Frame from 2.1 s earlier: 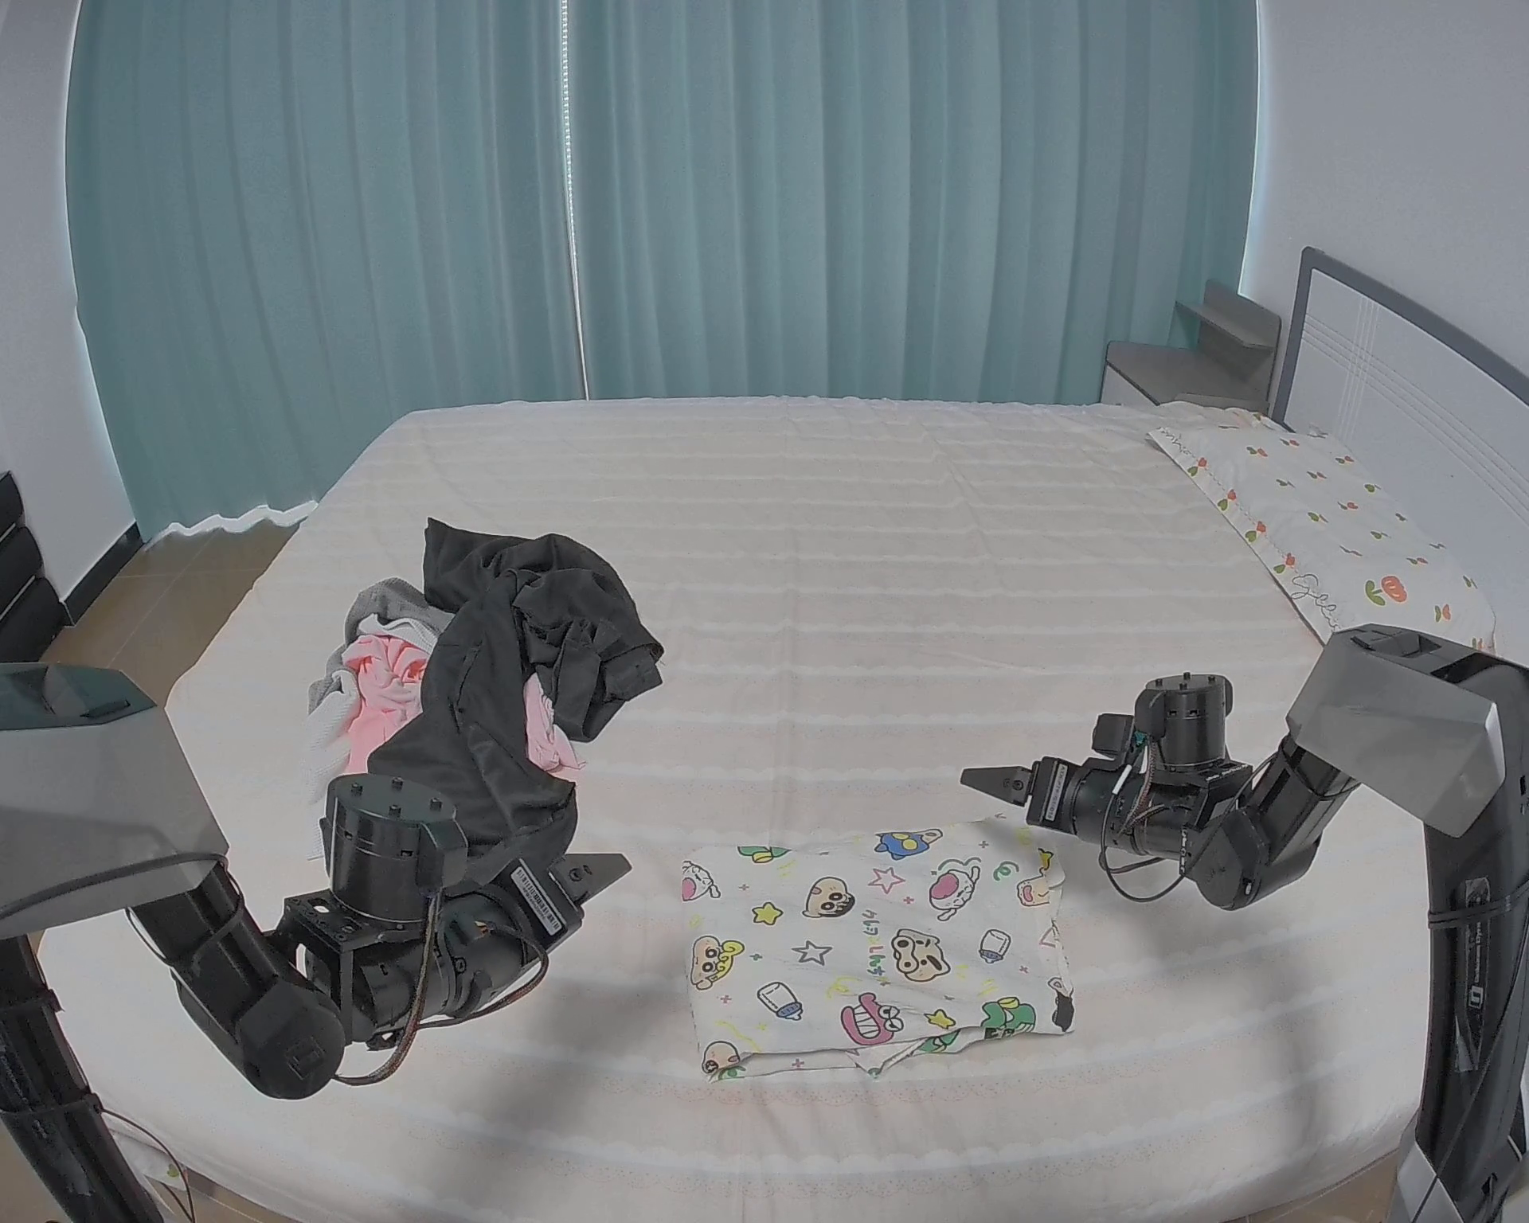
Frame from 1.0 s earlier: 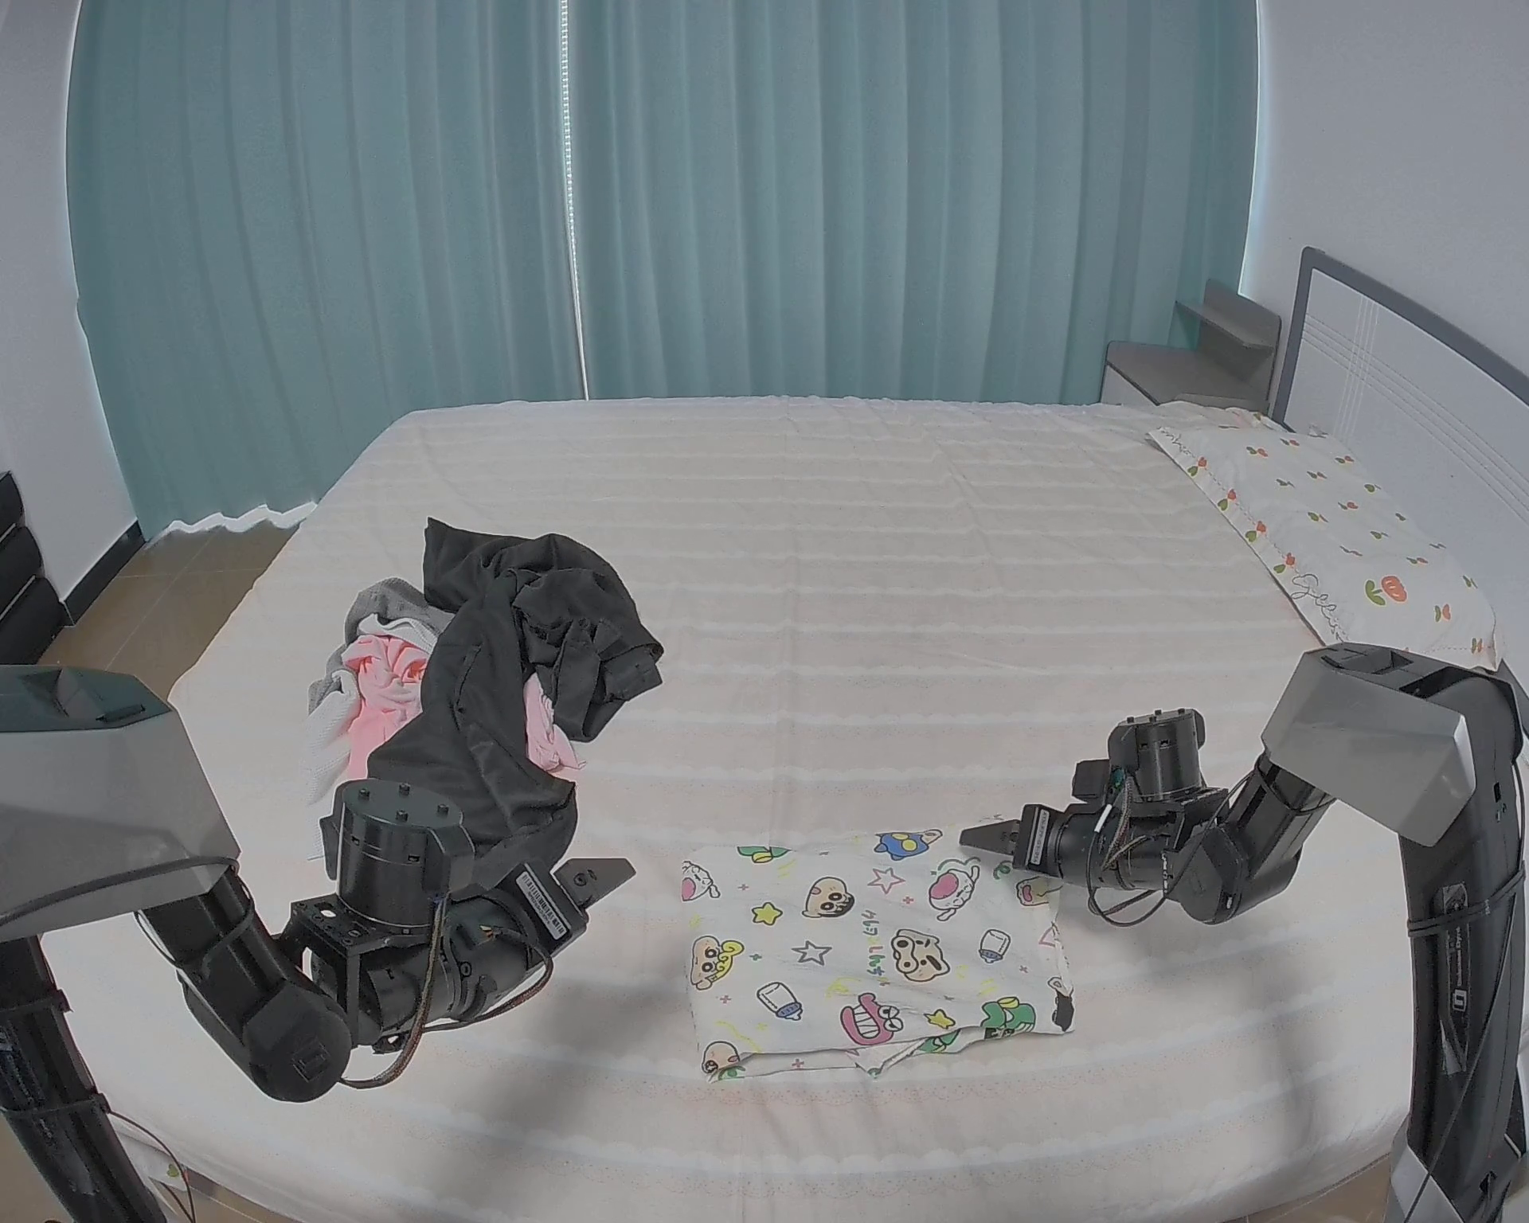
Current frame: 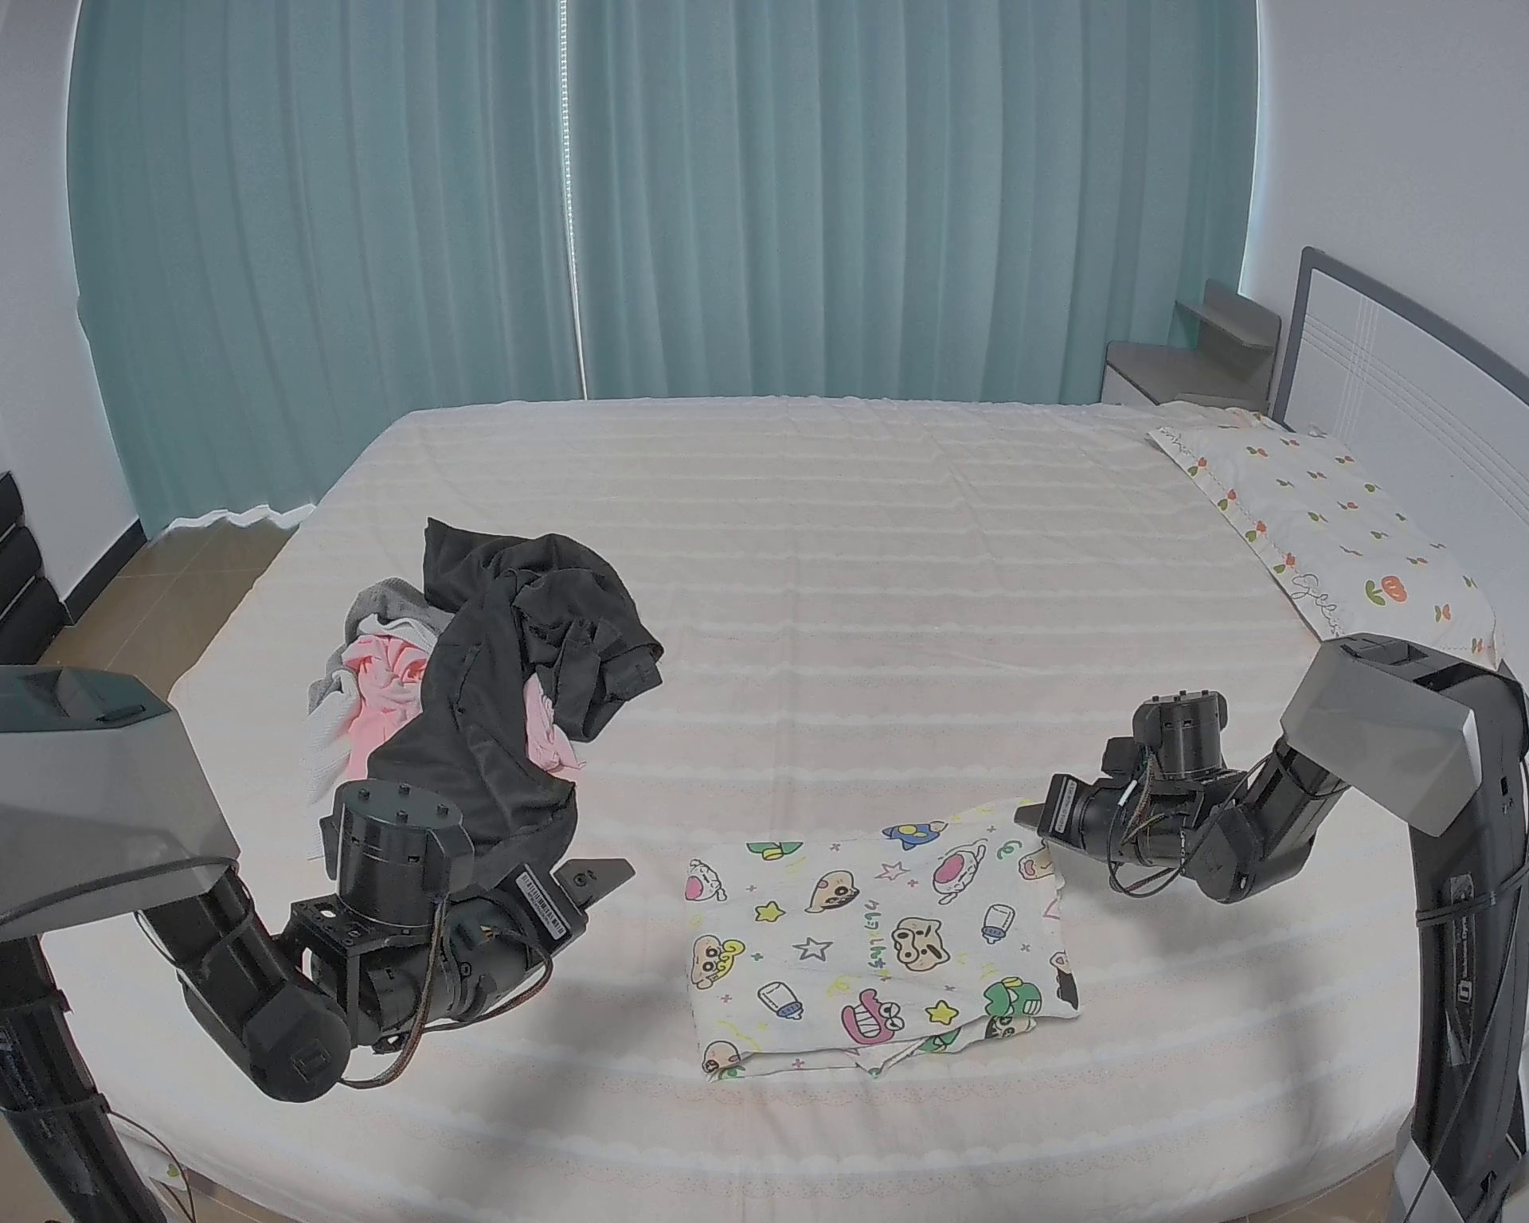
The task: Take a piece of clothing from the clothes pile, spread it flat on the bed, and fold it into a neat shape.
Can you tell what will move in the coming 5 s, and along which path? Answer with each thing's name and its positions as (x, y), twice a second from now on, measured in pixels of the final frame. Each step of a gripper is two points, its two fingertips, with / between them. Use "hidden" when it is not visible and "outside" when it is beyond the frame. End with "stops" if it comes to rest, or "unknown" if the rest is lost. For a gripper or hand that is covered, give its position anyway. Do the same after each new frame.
robot's left gripper: (542, 942)/(625, 872) (542, 942)/(625, 872) (543, 940)/(625, 871) (574, 940)/(661, 874) (605, 953)/(707, 906) (652, 952)/(756, 926) (707, 950)/(774, 940) (742, 946)/(753, 943) (744, 938)/(755, 935) (742, 929)/(753, 926) (749, 923)/(760, 920)
robot's right gripper: (1024, 811)/(1027, 812) (1030, 811)/(1033, 813) (1029, 811)/(1043, 817) (1012, 862)/(1086, 891) (991, 906)/(1069, 921) (962, 923)/(1043, 931) (925, 927)/(1008, 930) (966, 930)/(973, 931) (967, 925)/(973, 925) (967, 912)/(974, 914) (972, 904)/(978, 905)

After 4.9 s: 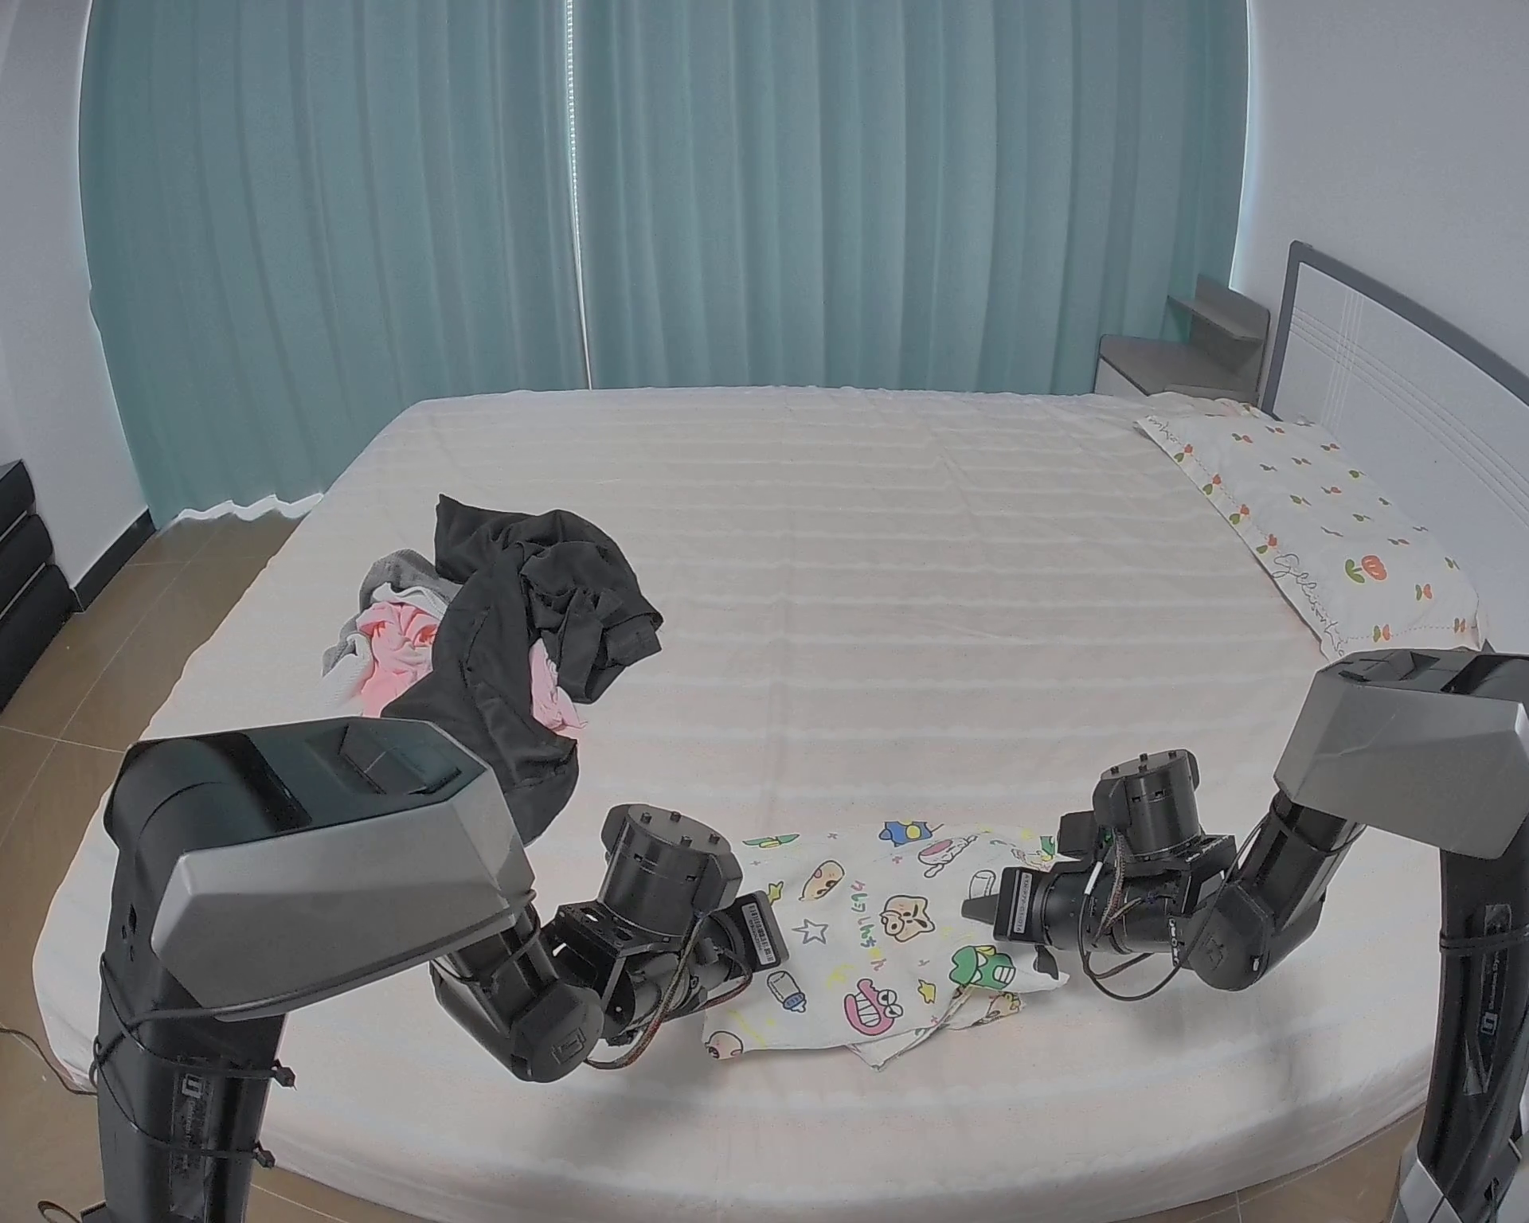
robot's left gripper: (747, 924)/(758, 921) (755, 906)/(766, 902) (761, 908)/(772, 904) (749, 928)/(759, 924) (704, 945)/(781, 918) (666, 906)/(757, 855) (663, 902)/(750, 851) (688, 915)/(779, 868) (717, 889)/(725, 886) (714, 837)/(719, 835) (651, 870)/(744, 834)
robot's right gripper: (970, 905)/(976, 906) (978, 893)/(984, 895) (994, 891)/(1000, 892) (992, 902)/(999, 903) (975, 919)/(1017, 922) (998, 918)/(1075, 919) (1015, 876)/(1089, 889) (1033, 839)/(1103, 860) (1034, 839)/(1103, 861) (1022, 853)/(1093, 871) (1018, 859)/(1089, 876)

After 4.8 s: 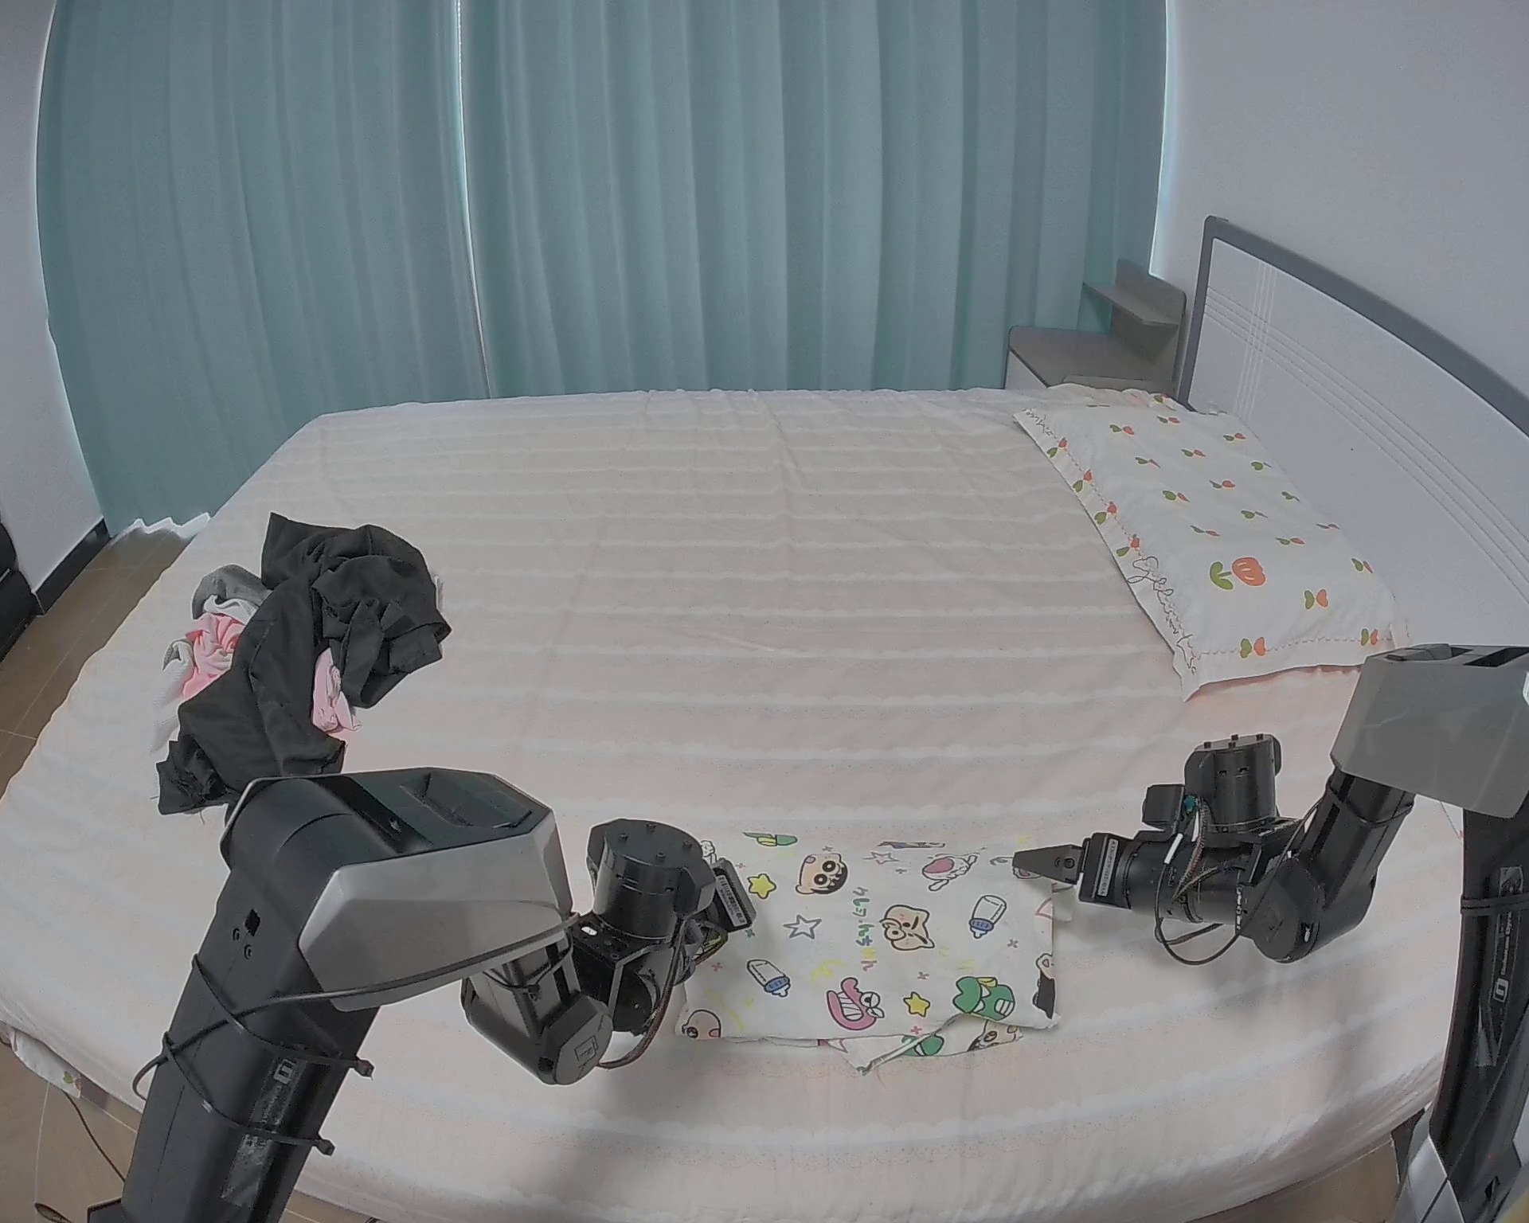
robot's left gripper: (688, 875)/(723, 864) (664, 827)/(752, 768) (735, 890)/(828, 836) (704, 948)/(808, 916) (697, 962)/(802, 932) (695, 968)/(800, 939) (694, 954)/(798, 920) (686, 902)/(790, 864) (624, 738)/(745, 695) (388, 636)/(528, 574) (39, 736)/(117, 671)
robot's right gripper: (1018, 859)/(1089, 876) (1017, 859)/(1089, 876) (1016, 842)/(1087, 859) (997, 777)/(1065, 803) (916, 858)/(985, 892) (922, 896)/(1001, 926) (930, 901)/(1012, 929) (933, 910)/(1019, 928) (1082, 798)/(1162, 823) (1319, 887)/(1371, 882) (1437, 991)/(1493, 942)

